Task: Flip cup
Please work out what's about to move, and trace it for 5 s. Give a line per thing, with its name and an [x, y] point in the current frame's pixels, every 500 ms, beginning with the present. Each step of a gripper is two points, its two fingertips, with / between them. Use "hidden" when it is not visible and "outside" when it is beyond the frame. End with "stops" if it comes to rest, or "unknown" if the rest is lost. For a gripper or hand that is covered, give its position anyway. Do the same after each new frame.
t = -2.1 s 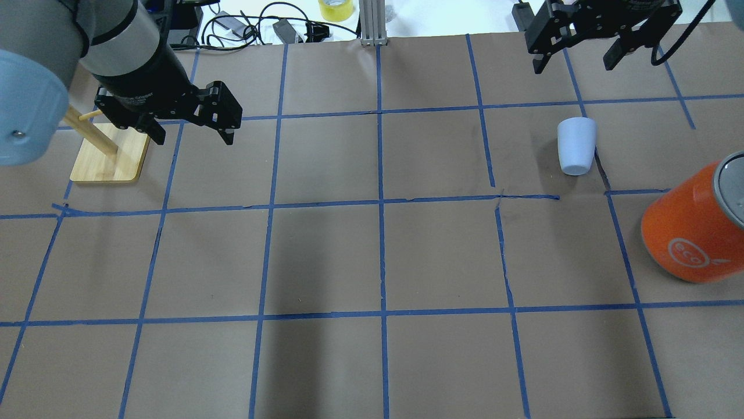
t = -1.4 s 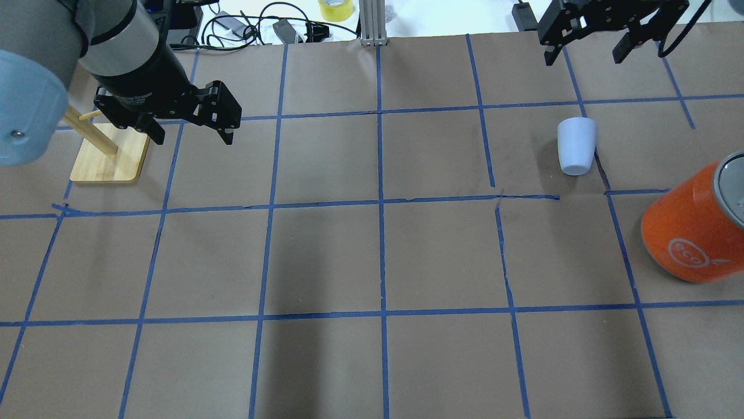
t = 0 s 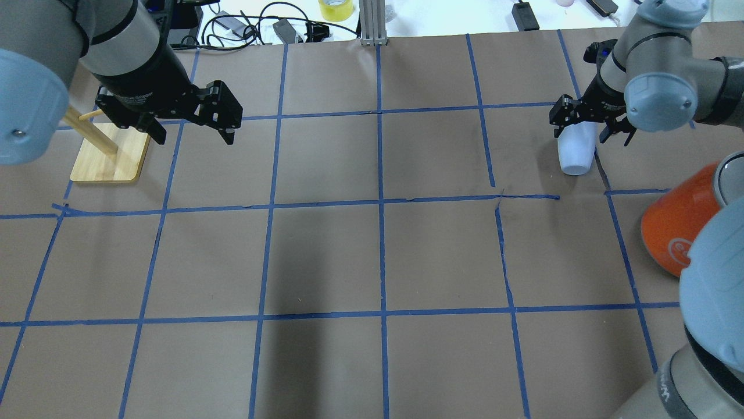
pale blue cup: [577, 145] [577, 146] [578, 146] [576, 136] [492, 126] [399, 140] [354, 156] [350, 175] [352, 187] stops
robot's right gripper: [559, 133]/[601, 139] [562, 141]/[602, 146] [559, 143]/[597, 148] [556, 133]/[589, 136] [479, 124]/[511, 115] [383, 146]/[409, 126] [348, 166]/[362, 135] [348, 189]/[348, 157] [356, 204]/[353, 172] [363, 194]/[360, 153] [440, 132]/[453, 84]

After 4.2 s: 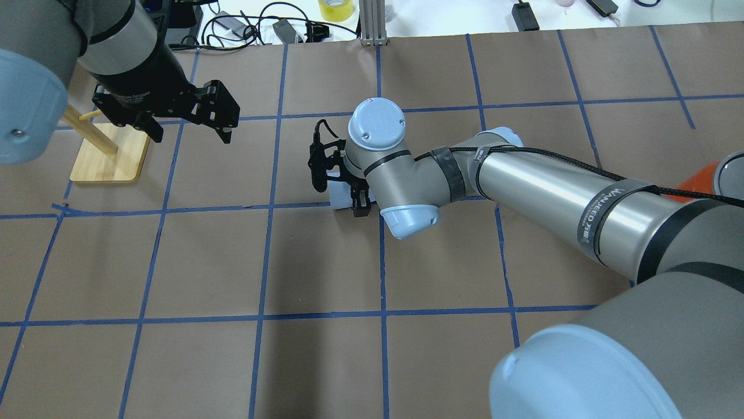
robot's left gripper: [164, 138]/[226, 138] [163, 137]/[226, 137] [164, 134]/[226, 133] [166, 130]/[228, 129] [170, 139]/[231, 138] [172, 138]/[232, 136] [173, 138]/[233, 136] [191, 144]/[246, 135] [245, 157]/[284, 138] [284, 165]/[312, 144] [309, 181]/[331, 159]
robot's right gripper: [357, 204]/[354, 170] [375, 177]/[375, 134] [477, 115]/[495, 66] [526, 100]/[564, 57] [535, 96]/[599, 86] [513, 84]/[581, 93] [512, 70]/[583, 80] [518, 50]/[591, 60] [516, 60]/[587, 65] [513, 69]/[583, 63] [497, 75]/[565, 72]

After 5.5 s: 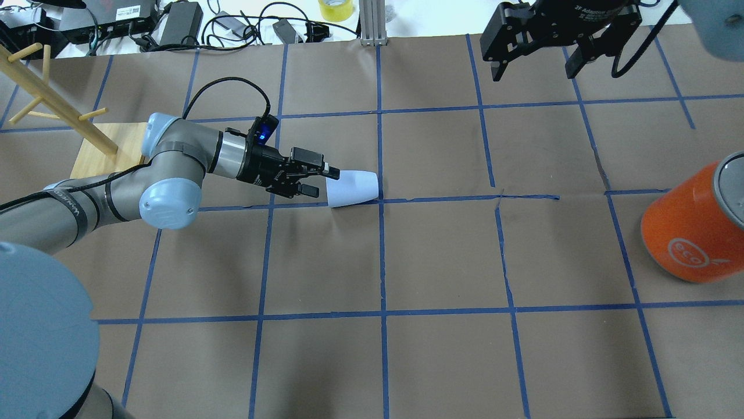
pale blue cup: [352, 189] [352, 189] [352, 189] [352, 189] [353, 187] [356, 181] [336, 166] [270, 149] [216, 134] [202, 129] [207, 136]
robot's left gripper: [319, 192]/[338, 174] [325, 184]/[341, 168] [328, 185]/[343, 168] [331, 185]/[346, 168] [342, 181]/[349, 171] [347, 168]/[348, 167] [339, 150]/[339, 149] [275, 140]/[277, 139] [221, 121]/[222, 121] [214, 125]/[216, 126] [218, 131]/[220, 132]
robot's right gripper: [498, 75]/[565, 73] [503, 75]/[571, 76] [520, 66]/[589, 73] [526, 63]/[595, 74] stops

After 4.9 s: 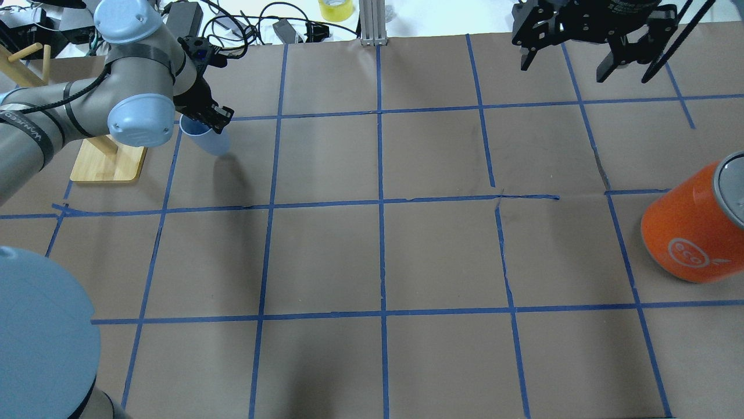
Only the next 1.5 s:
robot's left gripper: [217, 129]/[218, 130] [215, 133]/[225, 135] [195, 114]/[234, 124] [177, 102]/[227, 113]

